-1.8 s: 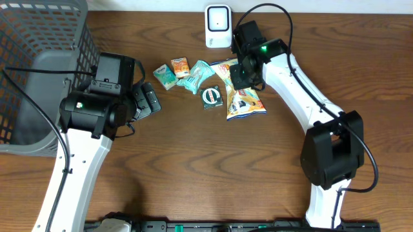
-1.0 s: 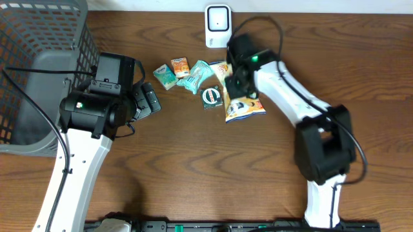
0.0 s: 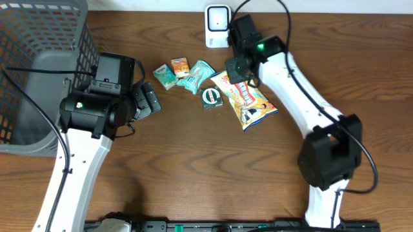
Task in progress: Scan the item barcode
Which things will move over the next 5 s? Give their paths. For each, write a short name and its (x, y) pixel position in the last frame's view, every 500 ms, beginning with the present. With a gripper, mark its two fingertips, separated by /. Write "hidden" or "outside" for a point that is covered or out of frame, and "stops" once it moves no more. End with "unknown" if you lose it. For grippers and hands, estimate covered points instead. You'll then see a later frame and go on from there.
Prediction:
yellow and white snack bag: (245, 98) (247, 100) (248, 100) (249, 101) (250, 101) (250, 100) (250, 99) (250, 100) (251, 100) (251, 100) (259, 105)
robot's right gripper: (238, 74)/(238, 74) (236, 92)/(236, 92) (248, 92)/(250, 92) (255, 118)/(255, 118) (247, 89)/(256, 87) (240, 90)/(250, 88) (247, 97)/(268, 92) (249, 126)/(275, 120) (253, 94)/(264, 91) (254, 97)/(255, 97) (248, 121)/(276, 113)

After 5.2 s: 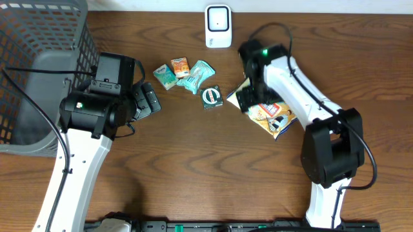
yellow and white snack bag: (263, 108) (263, 108) (257, 102) (256, 102) (255, 101) (258, 98) (259, 97) stops
robot's right gripper: (247, 108)/(277, 100) (251, 95)/(266, 92) (240, 93)/(257, 90) (244, 90)/(258, 87) (263, 114)/(280, 110) (258, 90)/(289, 84) (241, 92)/(271, 86) (233, 94)/(263, 86) (228, 91)/(258, 82) (227, 96)/(255, 86) (224, 107)/(250, 91)

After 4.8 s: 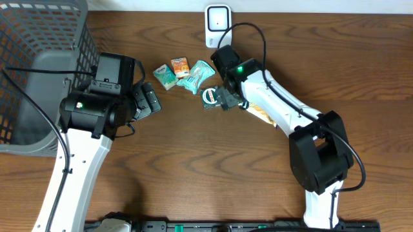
yellow and white snack bag: (261, 97) (263, 96) (265, 95) (269, 90) (272, 86) (257, 91) (242, 96) (247, 97) (260, 100) (270, 104) (272, 101)
robot's right gripper: (228, 101)/(256, 89) (228, 111)/(252, 94) (237, 112)/(261, 95) (245, 115)/(268, 99) (253, 100)/(278, 87) (273, 93)/(273, 93) (244, 100)/(244, 100) (251, 96)/(251, 96) (282, 102)/(287, 105) (288, 108)/(290, 108) (273, 131)/(282, 130)

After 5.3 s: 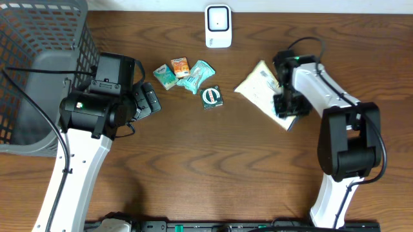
yellow and white snack bag: (270, 95) (268, 89) (268, 89) (271, 92) (272, 93) (272, 94) (273, 94) (275, 93) (281, 96) (286, 99) (283, 97)
robot's right gripper: (286, 118)/(298, 117) (279, 82)/(288, 83) (265, 83)/(268, 84) (270, 95)/(282, 95) (268, 93)/(281, 93) (253, 75)/(276, 76) (239, 72)/(254, 71) (244, 99)/(260, 96) (267, 115)/(284, 110) (295, 104)/(317, 107) (301, 112)/(306, 114)

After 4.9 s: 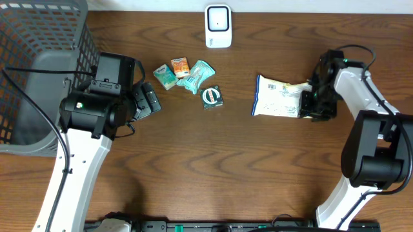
yellow and white snack bag: (285, 99) (273, 90) (272, 91) (270, 93) (267, 96) (266, 96) (266, 96) (266, 96) (264, 97) stops
robot's right gripper: (300, 116)/(310, 118) (292, 81)/(294, 81) (269, 80)/(269, 80) (258, 109)/(258, 109) (252, 101)/(260, 100) (268, 92)/(278, 91) (256, 98)/(285, 96) (256, 81)/(287, 79) (253, 99)/(281, 98) (250, 103)/(278, 101) (262, 88)/(270, 88)

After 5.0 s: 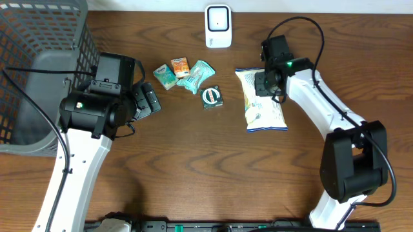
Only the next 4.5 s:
robot's right gripper: (262, 88)/(270, 88) (250, 105)/(278, 104) (251, 89)/(280, 88) (267, 79)/(296, 83) (274, 75)/(300, 82) (277, 77)/(304, 84) (277, 79)/(305, 82) (278, 83)/(305, 84) (263, 93)/(285, 90) (257, 101)/(264, 100)

